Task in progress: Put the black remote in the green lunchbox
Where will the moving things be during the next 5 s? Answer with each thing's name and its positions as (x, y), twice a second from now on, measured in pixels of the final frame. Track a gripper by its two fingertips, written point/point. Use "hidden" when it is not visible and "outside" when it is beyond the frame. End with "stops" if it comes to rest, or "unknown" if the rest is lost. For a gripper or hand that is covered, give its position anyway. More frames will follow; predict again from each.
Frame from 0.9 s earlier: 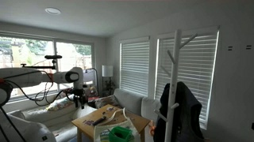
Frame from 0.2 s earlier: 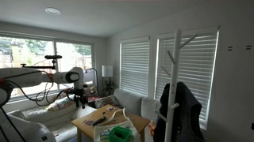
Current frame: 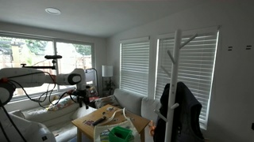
black remote: (99, 121) (99, 121) (99, 121) (99, 121) (99, 121) (99, 121) (99, 120) (100, 119) (102, 119) (107, 119) (112, 120)
gripper: (88, 109)/(82, 107) (97, 116)/(92, 113) (99, 120)/(94, 116) (99, 120)/(94, 116) (100, 119)/(94, 116) (101, 120)/(95, 118) (101, 122)/(95, 119) (100, 122)/(97, 120) (102, 117)/(100, 115) (110, 116)/(108, 114) (111, 122)/(112, 119)

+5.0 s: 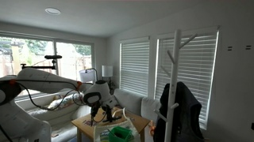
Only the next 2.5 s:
black remote: (112, 120) (113, 123) (115, 127) (117, 129) (119, 133) (120, 135)
gripper: (111, 122)/(112, 119) (112, 124)/(113, 120) (112, 130)/(114, 126) (115, 131)/(117, 127) (116, 132)/(118, 128) (115, 133)/(118, 129)

